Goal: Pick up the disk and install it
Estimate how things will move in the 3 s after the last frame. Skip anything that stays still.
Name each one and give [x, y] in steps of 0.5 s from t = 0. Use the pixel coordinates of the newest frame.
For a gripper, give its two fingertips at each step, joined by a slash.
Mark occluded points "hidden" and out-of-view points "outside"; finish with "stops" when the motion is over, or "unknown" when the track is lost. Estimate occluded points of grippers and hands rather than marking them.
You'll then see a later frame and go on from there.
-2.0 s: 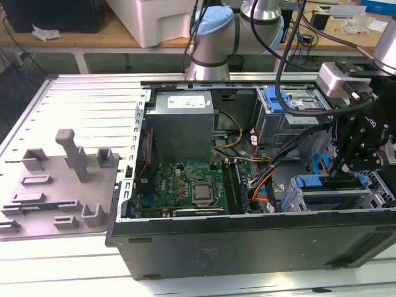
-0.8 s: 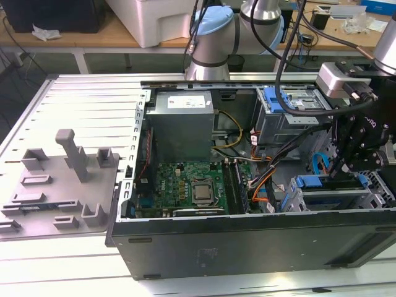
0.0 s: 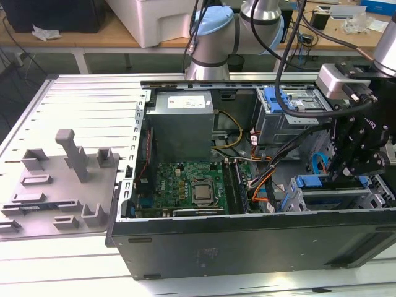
gripper: [335, 170]/[340, 179] [336, 168]/[341, 177] [338, 159]/[344, 168] [337, 153]/[343, 162] [335, 153]/[337, 156] [330, 154]/[330, 154] [326, 154]/[326, 154]

